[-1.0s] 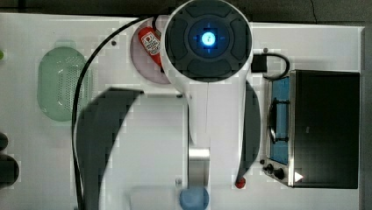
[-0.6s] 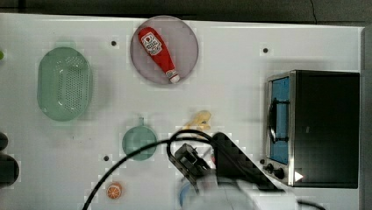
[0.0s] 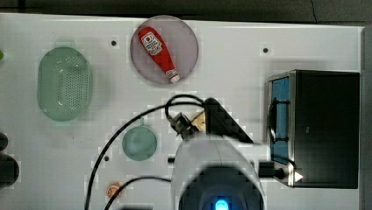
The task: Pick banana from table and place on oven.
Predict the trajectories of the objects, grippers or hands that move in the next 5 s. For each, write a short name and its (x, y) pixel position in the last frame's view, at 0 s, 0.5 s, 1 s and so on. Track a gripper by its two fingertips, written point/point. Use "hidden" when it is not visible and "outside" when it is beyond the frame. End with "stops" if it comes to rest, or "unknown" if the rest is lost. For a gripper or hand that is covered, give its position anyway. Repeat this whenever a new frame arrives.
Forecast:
yellow peeled toy banana: (198, 123) hidden (198, 123) hidden hidden hidden hidden hidden (240, 104) (294, 111) (344, 118)
gripper: (213, 157)/(187, 126) (209, 142)/(190, 120) (209, 135)/(192, 115) (205, 136)/(189, 118) (199, 137)/(186, 123) (197, 128)/(190, 121) (202, 121)/(194, 112) (213, 121)/(203, 108) (240, 114)/(230, 99) (295, 128)/(286, 116) (343, 141)/(332, 131)

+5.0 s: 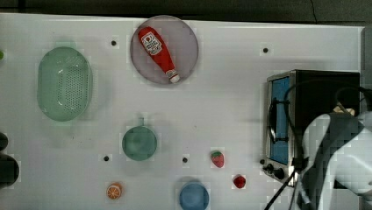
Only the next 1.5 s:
gripper: (341, 141)/(330, 130) (354, 146)/(340, 132) (342, 138)/(317, 118) (365, 124)/(332, 101)

